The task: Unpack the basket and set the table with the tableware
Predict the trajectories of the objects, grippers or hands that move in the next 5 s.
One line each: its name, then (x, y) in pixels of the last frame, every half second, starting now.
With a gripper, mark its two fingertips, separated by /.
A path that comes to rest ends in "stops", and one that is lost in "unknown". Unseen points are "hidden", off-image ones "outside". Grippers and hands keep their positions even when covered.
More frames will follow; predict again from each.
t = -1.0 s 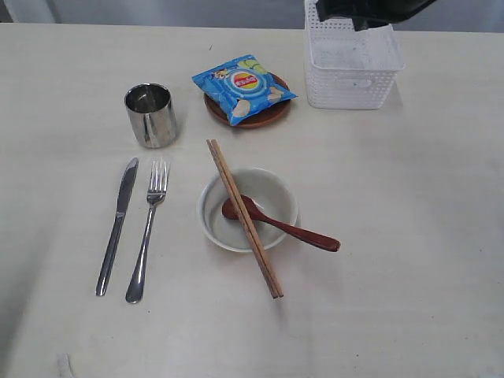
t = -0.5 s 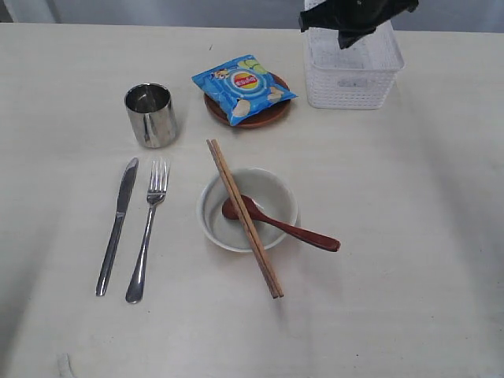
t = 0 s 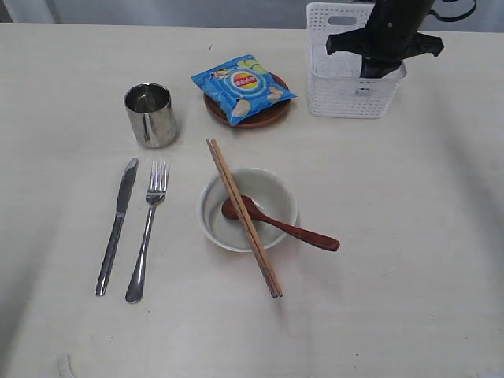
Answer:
white plastic basket: (354, 62) (358, 82) (360, 91) (360, 94) stops
robot's right gripper: (360, 85)/(360, 85) (363, 95)/(363, 95) (369, 103)/(369, 103) (326, 114)/(326, 114) (329, 110)/(329, 110) outside outside outside outside outside outside

